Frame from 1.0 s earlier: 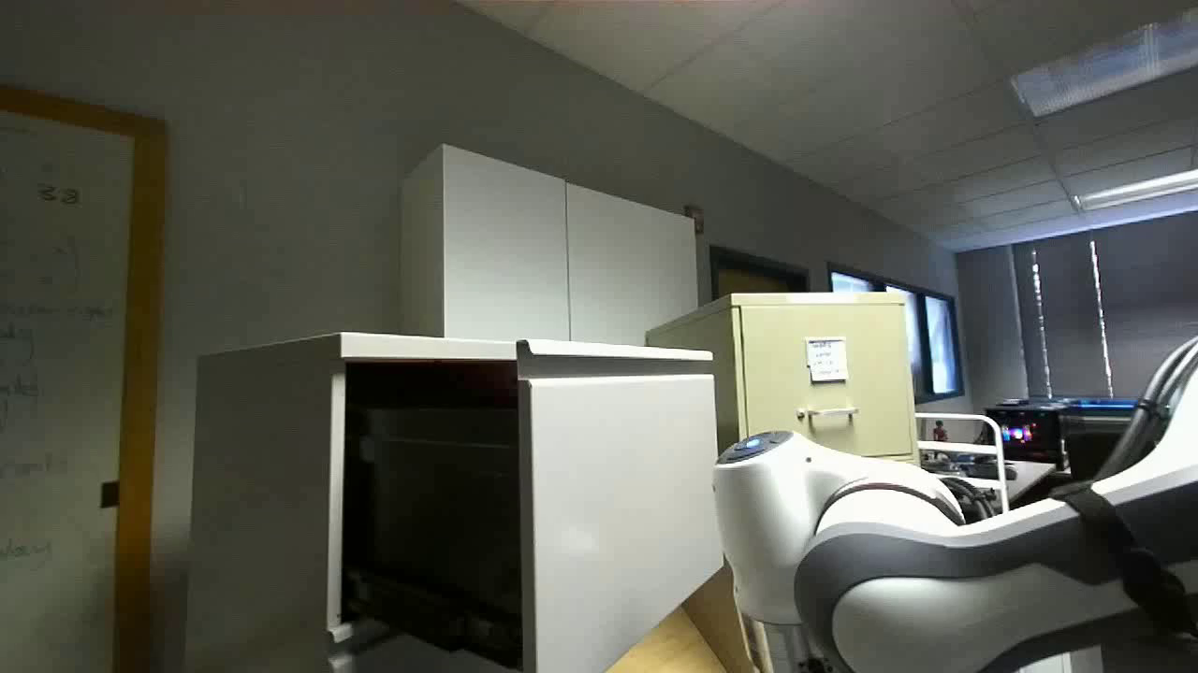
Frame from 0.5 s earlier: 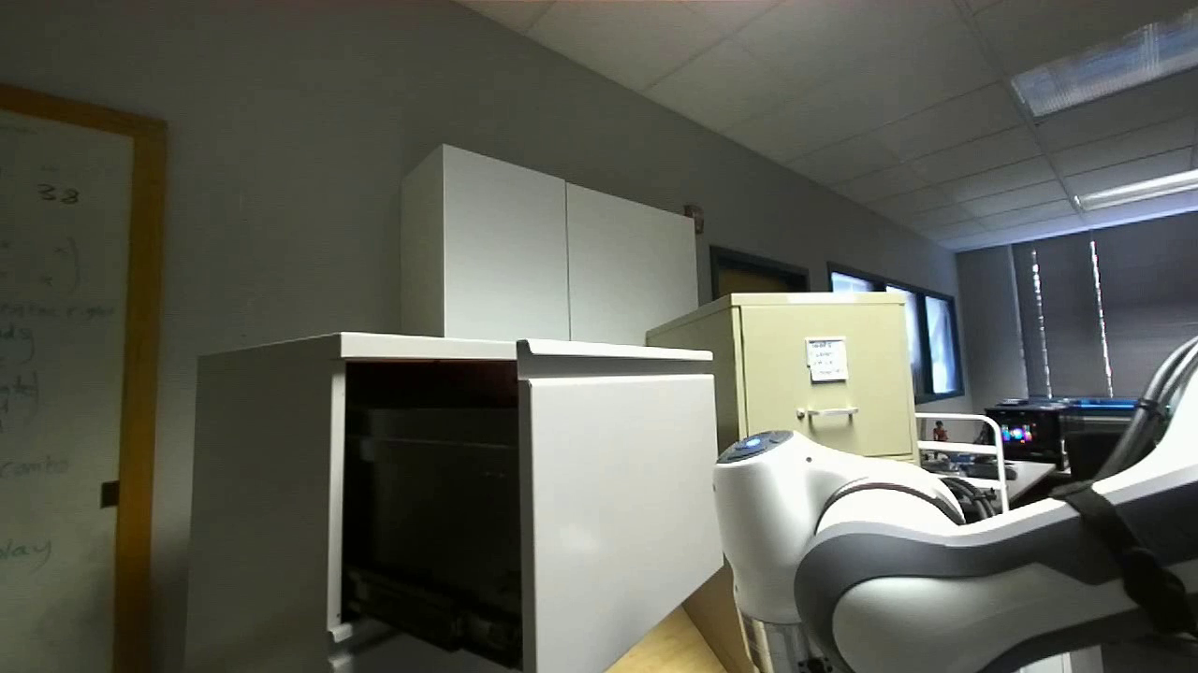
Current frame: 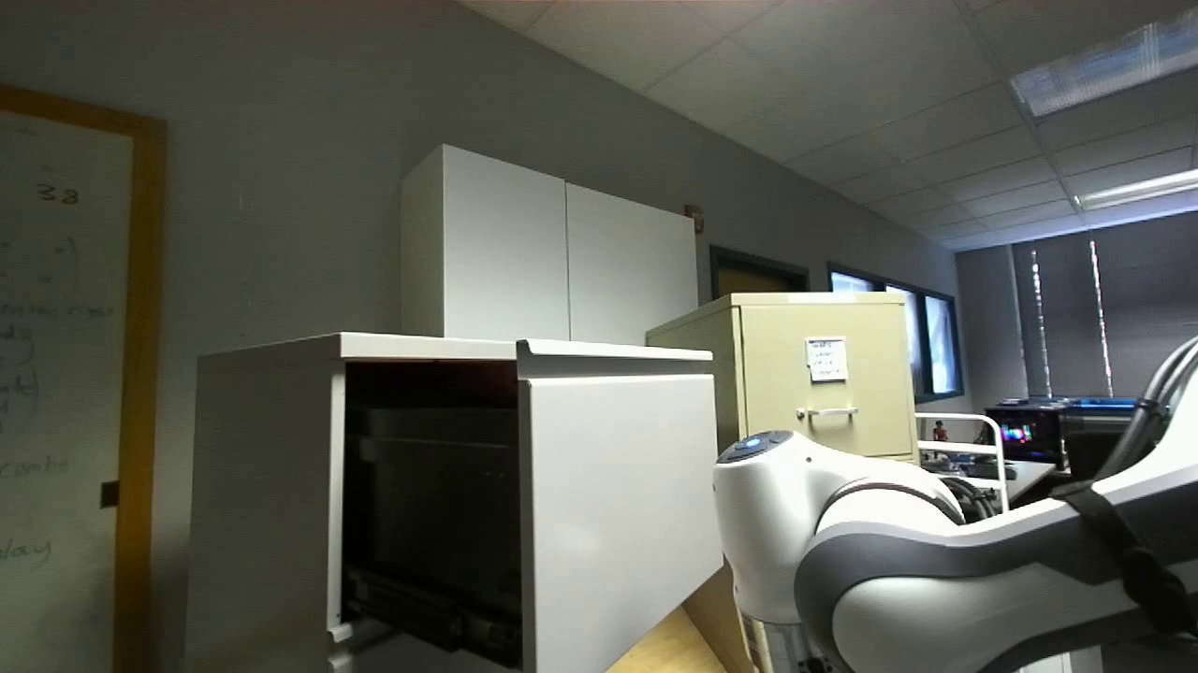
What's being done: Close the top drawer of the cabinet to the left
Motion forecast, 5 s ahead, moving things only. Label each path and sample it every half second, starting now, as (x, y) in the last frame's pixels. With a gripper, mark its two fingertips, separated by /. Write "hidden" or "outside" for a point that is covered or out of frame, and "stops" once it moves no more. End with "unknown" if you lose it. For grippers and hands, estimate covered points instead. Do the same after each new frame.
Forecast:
gray top cabinet drawer: (533, 509) (533, 509) (533, 509) (533, 509) (533, 509) (533, 508) (521, 506) (507, 503) (478, 497) (455, 490) (442, 486)
gripper: outside outside outside (803, 613)/(782, 636) (751, 556)/(748, 559) (698, 477)/(693, 481) (636, 443)/(631, 446) (594, 440)/(590, 443) (535, 438)/(531, 440) (472, 441)/(467, 442) (438, 447)/(433, 448)

